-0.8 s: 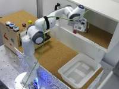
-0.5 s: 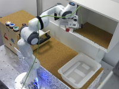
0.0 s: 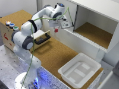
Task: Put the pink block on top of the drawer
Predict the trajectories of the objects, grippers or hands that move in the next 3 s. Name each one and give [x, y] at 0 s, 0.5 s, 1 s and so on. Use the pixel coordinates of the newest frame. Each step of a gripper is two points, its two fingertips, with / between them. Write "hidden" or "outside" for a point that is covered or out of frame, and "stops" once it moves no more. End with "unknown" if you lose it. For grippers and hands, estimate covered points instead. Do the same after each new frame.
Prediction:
pink block: [56, 30] [47, 28] [40, 24] [36, 19] hidden hidden hidden
gripper: [58, 28]/[56, 28] [49, 27]/[46, 28] [41, 22]/[39, 23] [38, 17]/[36, 17] [36, 15]/[34, 16] [36, 16]/[34, 17] [36, 17]/[34, 18]

